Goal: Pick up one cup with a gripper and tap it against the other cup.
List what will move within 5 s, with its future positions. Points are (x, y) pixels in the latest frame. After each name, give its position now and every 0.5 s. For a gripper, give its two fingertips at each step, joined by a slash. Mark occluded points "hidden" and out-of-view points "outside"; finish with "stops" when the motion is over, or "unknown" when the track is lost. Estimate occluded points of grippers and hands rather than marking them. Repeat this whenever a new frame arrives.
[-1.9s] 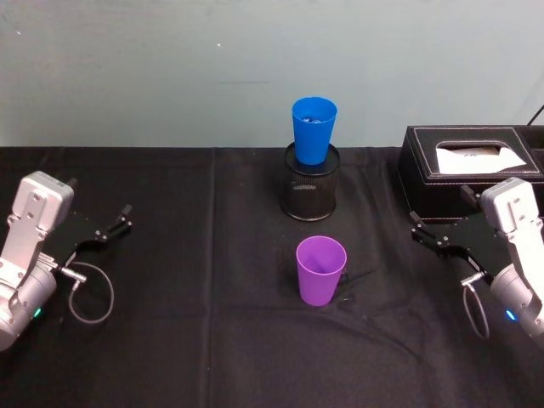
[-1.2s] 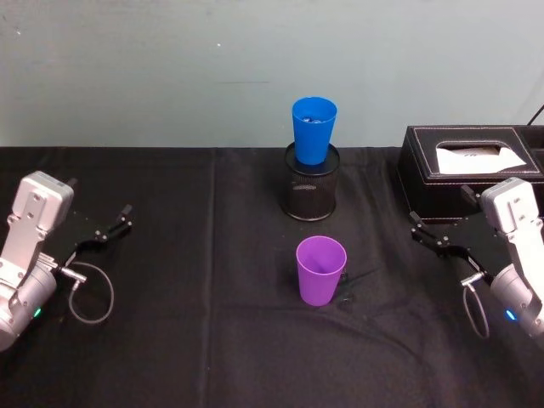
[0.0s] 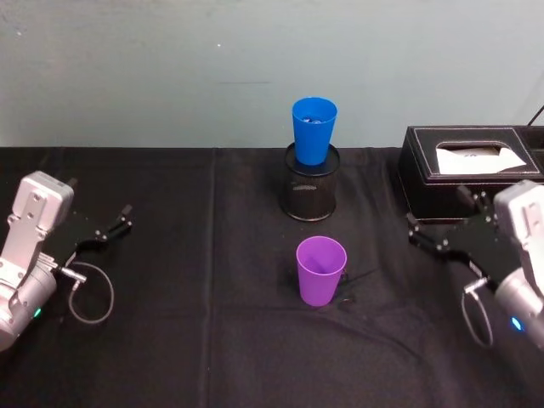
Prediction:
purple plastic cup: (320, 270) (320, 270) (320, 270) (320, 270) (320, 270) (318, 270) (323, 246) (328, 223) (337, 201) stops
robot's right gripper: (412, 214)/(461, 187) (366, 286)/(408, 252) (326, 293)/(364, 258) (305, 283)/(342, 249) (295, 281)/(332, 246) (299, 276)/(329, 248) (304, 263)/(331, 238) (309, 224)/(336, 199) (317, 202)/(346, 176) stops

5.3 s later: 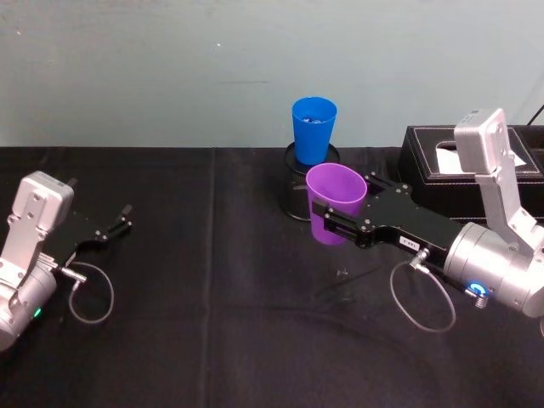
purple plastic cup: (335, 203) (335, 203) (335, 203) (335, 203) (329, 190) (323, 176) (319, 164) (321, 153) (323, 147) (323, 144) (322, 138)
blue plastic cup: (314, 130) (314, 130) (314, 130) (314, 130) (314, 129) (314, 129) (314, 128) (314, 125) (314, 123) stops
robot's right gripper: (316, 204)/(344, 178) (316, 204)/(344, 178) (316, 204)/(344, 178) (316, 204)/(344, 178) (313, 198)/(341, 175) (302, 179)/(331, 159) (302, 159)/(330, 142) (305, 146)/(333, 131) (305, 142)/(333, 128) (305, 138)/(334, 124) (305, 131)/(334, 117)

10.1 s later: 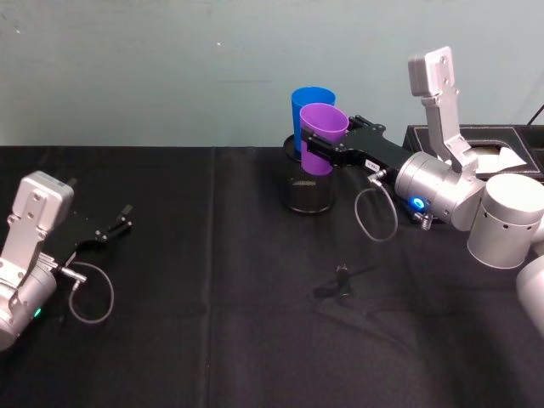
purple plastic cup: (322, 139) (321, 145) (326, 170) (329, 215) (333, 258) (332, 262) (328, 263) (326, 265) stops
robot's right gripper: (305, 132)/(334, 118) (304, 139)/(333, 124) (308, 167)/(337, 148) (317, 225)/(346, 203) (316, 258)/(345, 236) (313, 262)/(342, 241) (311, 264)/(339, 243) (308, 265)/(337, 244) (307, 267)/(338, 243) (304, 270)/(343, 241) (308, 259)/(349, 230)

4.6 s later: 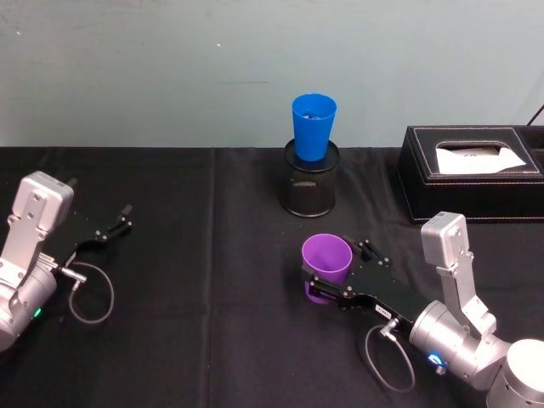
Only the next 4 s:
robot's right gripper: (304, 270)/(342, 241) (311, 255)/(352, 226) (359, 220)/(408, 198) (422, 225)/(476, 217) (411, 230)/(464, 221) stops

